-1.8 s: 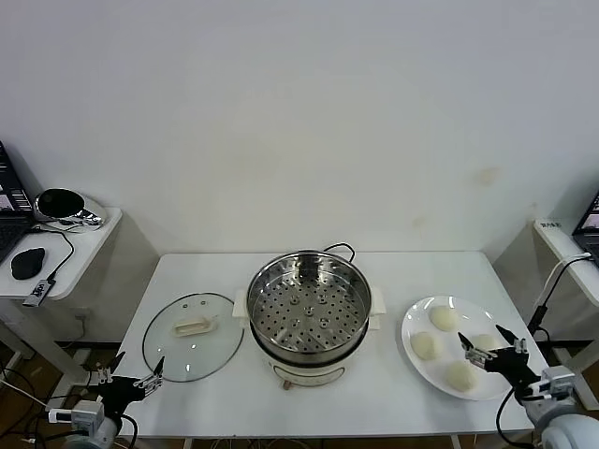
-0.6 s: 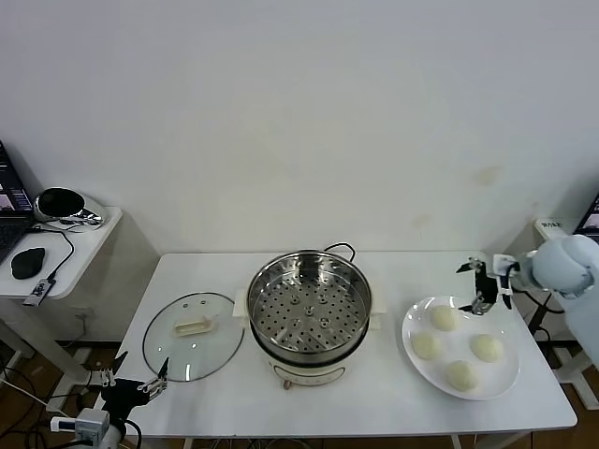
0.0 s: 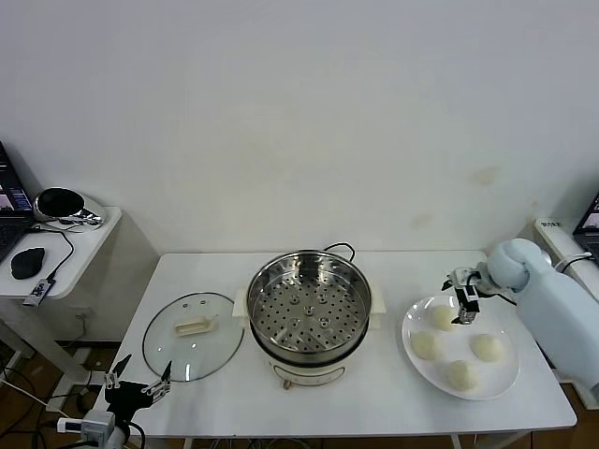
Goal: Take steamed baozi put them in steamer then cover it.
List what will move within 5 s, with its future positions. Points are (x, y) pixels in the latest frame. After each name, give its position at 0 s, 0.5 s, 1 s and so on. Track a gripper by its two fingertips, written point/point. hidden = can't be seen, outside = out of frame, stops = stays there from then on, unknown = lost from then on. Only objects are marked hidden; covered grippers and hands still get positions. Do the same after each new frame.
white baozi: (444, 317) (444, 317) (444, 317) (444, 306) (430, 288) (364, 240) (334, 243) (312, 259) (307, 272) (307, 280) (308, 283)
robot's right gripper: (440, 280)/(449, 312) (440, 288)/(449, 319) (442, 290)/(450, 319) (446, 292)/(450, 311) (418, 245)/(423, 264) (337, 212)/(350, 230) (301, 230)/(322, 239) (295, 251)/(317, 255) (294, 266)/(316, 269) (287, 268)/(319, 273) (290, 244)/(323, 258)

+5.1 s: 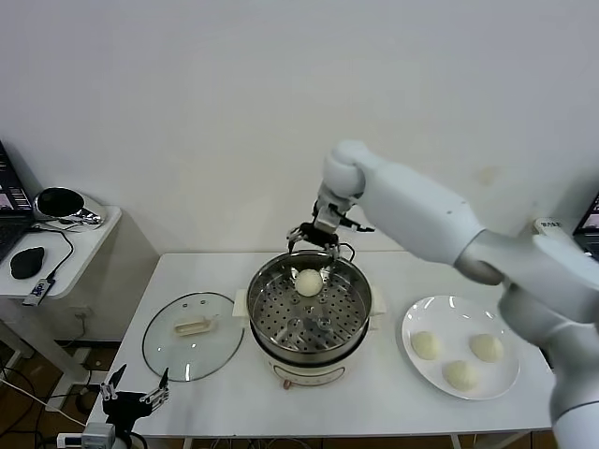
white baozi: (425, 345) (425, 345) (425, 345) (425, 345) (425, 345) (425, 345) (425, 345) (423, 343) (395, 317) (361, 286) (325, 266)
robot's left gripper: (122, 345)/(164, 349) (129, 342)/(171, 346) (132, 342)/(174, 347) (132, 347)/(174, 352) (131, 351)/(173, 355) (132, 353)/(173, 357) (133, 354)/(174, 358) (135, 354)/(175, 358) (135, 350)/(175, 355) (128, 340)/(170, 345) (128, 334)/(171, 339)
robot's right gripper: (296, 237)/(329, 254) (374, 222)/(395, 254) (425, 266)/(436, 300) (433, 297)/(443, 331) (425, 309)/(435, 342) (421, 316)/(432, 349) (421, 319)/(431, 352) (424, 323)/(430, 345) (423, 290)/(429, 312) (369, 244)/(376, 266) (310, 253)/(316, 275)

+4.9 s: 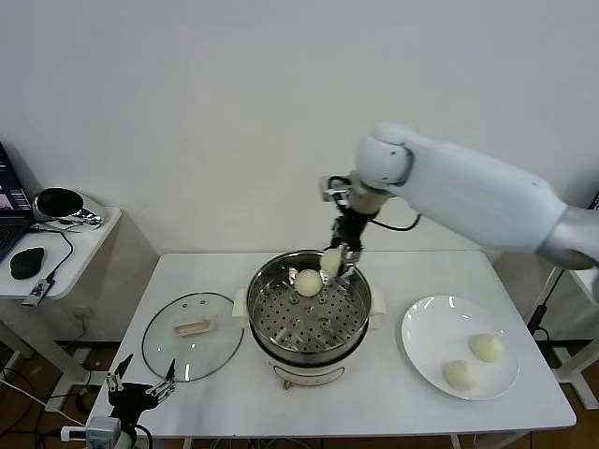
white baozi: (333, 261) (292, 286) (279, 301) (274, 305) stops
robot's left gripper: (129, 335)/(172, 340) (127, 331)/(170, 336) (132, 332)/(174, 336) (133, 332)/(176, 336) (138, 332)/(180, 337) (145, 337)/(186, 342) (145, 340)/(187, 345) (144, 344)/(185, 349) (144, 345)/(185, 350) stops
robot's right gripper: (320, 248)/(326, 270) (282, 273)/(287, 294) (271, 287)/(276, 308) (270, 279)/(278, 310) (317, 256)/(328, 289) (401, 264)/(412, 301) (444, 305)/(458, 342) (459, 333)/(474, 371) (461, 344)/(475, 381) (459, 347)/(473, 384) (460, 354)/(470, 382)

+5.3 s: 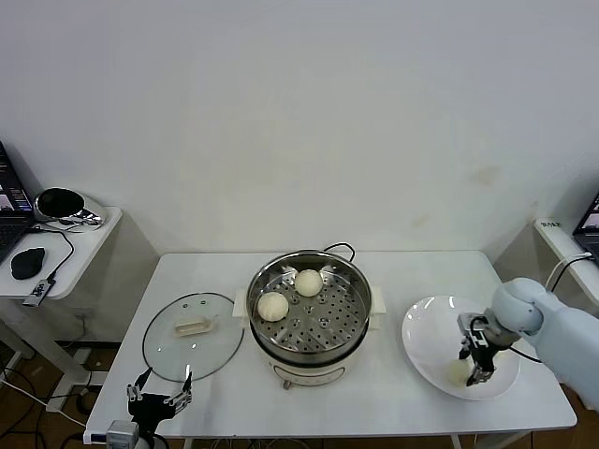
white baozi: (461, 372) (441, 332) (387, 259) (344, 273) (310, 290) (307, 322) (310, 337) stops
robot's left gripper: (148, 349)/(188, 353) (145, 346)/(186, 351) (134, 342)/(177, 345) (129, 343)/(173, 345) (127, 340)/(171, 342) (129, 341)/(172, 342) (131, 342)/(174, 343) (133, 342)/(176, 343) (133, 342)/(176, 344) (140, 339)/(183, 343) (144, 341)/(186, 345)
robot's right gripper: (463, 352)/(470, 375) (442, 306)/(448, 327) (370, 234)/(381, 254) (311, 246)/(333, 258) (292, 288)/(316, 289) (295, 322)/(319, 319) (297, 336)/(321, 331) (288, 329)/(323, 323) (298, 290)/(338, 297) (386, 248)/(412, 280) (451, 279)/(466, 314)

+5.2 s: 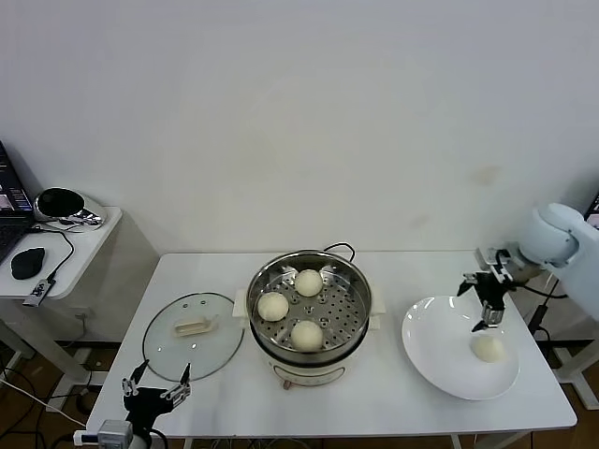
white baozi: (487, 347) (487, 347) (487, 347) (487, 347) (487, 347) (487, 344) (477, 329) (426, 284) (375, 266) (345, 279) (338, 295)
robot's left gripper: (144, 341)/(186, 344) (140, 344)/(182, 348) (139, 349)/(181, 353) (140, 352)/(181, 356) (142, 354)/(183, 358) (144, 354)/(185, 358) (147, 351)/(187, 354) (139, 340)/(181, 344) (134, 334)/(177, 338) stops
robot's right gripper: (461, 289)/(475, 324) (479, 304)/(492, 339) (483, 315)/(496, 349) (482, 319)/(494, 352) (484, 322)/(495, 355) (484, 325)/(491, 348) (483, 312)/(487, 329) (424, 261)/(430, 278) (363, 246)/(370, 263) (336, 266)/(343, 282) (331, 283)/(339, 298)

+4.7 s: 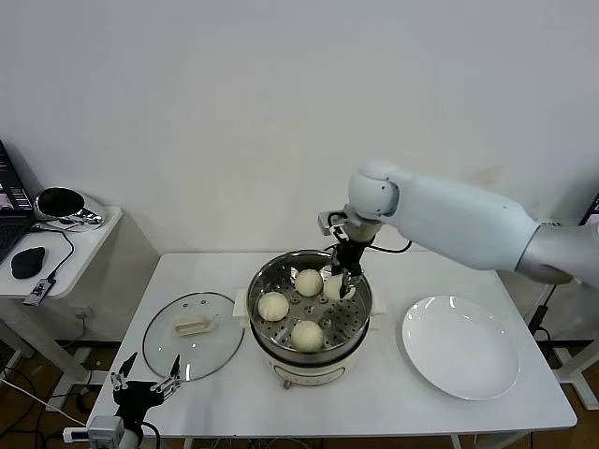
white baozi: (339, 287) (338, 300) stops
robot's left gripper: (132, 333)/(176, 336) (134, 335)/(177, 337) (138, 333)/(181, 336) (139, 336)/(181, 339) (147, 331)/(189, 334) (148, 321)/(190, 326) (137, 313)/(180, 323) (164, 299)/(188, 319) (187, 298)/(195, 320) (175, 288)/(182, 311) (175, 288)/(182, 311)
robot's right gripper: (333, 274)/(340, 290) (332, 284)/(340, 302) (333, 271)/(347, 302) (344, 224)/(349, 259) (393, 150)/(373, 184) (473, 167)/(434, 182) (506, 252)/(466, 250) (509, 280)/(469, 274) (512, 292)/(473, 285) (512, 297)/(473, 289) (513, 299)/(473, 291)

